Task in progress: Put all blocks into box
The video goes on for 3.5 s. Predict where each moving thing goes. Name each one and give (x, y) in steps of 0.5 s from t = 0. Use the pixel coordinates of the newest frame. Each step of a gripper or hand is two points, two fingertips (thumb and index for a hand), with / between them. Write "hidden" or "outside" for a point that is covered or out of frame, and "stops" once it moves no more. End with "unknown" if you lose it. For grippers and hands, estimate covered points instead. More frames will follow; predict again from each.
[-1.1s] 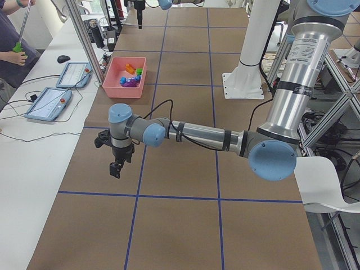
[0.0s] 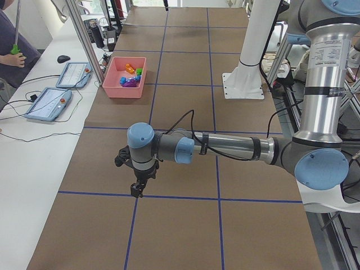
metal pole with green handle: (18, 24) (18, 24) (17, 21) (14, 16) (20, 17) (26, 18) (30, 17) (32, 16)
hand on the left: (22, 53)/(26, 57) (23, 54)/(27, 58) (23, 50)/(27, 54) (22, 44)/(26, 47) (21, 43)/(24, 47) (19, 43)/(22, 47) (21, 42)/(24, 46) (27, 39)/(31, 43)
robot's left gripper: (141, 196)/(153, 179) (144, 202)/(155, 183) (146, 203)/(154, 184) (147, 205)/(155, 185) (148, 206)/(155, 186) (150, 200)/(155, 180) (151, 196)/(154, 176) (151, 197)/(154, 176)
robot's right gripper: (167, 11)/(166, 6) (176, 7)/(175, 2) (185, 2)/outside stops

